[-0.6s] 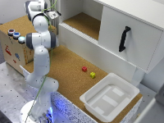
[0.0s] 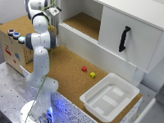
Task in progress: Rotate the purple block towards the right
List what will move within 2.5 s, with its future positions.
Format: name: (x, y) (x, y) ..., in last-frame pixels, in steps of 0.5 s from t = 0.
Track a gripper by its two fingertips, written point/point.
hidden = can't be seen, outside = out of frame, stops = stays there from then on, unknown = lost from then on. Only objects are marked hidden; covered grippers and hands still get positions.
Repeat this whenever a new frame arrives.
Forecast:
gripper: (44, 23)/(42, 25) (43, 23)/(40, 24) (41, 23)/(38, 23) (41, 23)/(37, 23) (43, 24)/(40, 23) (45, 26)/(43, 25)

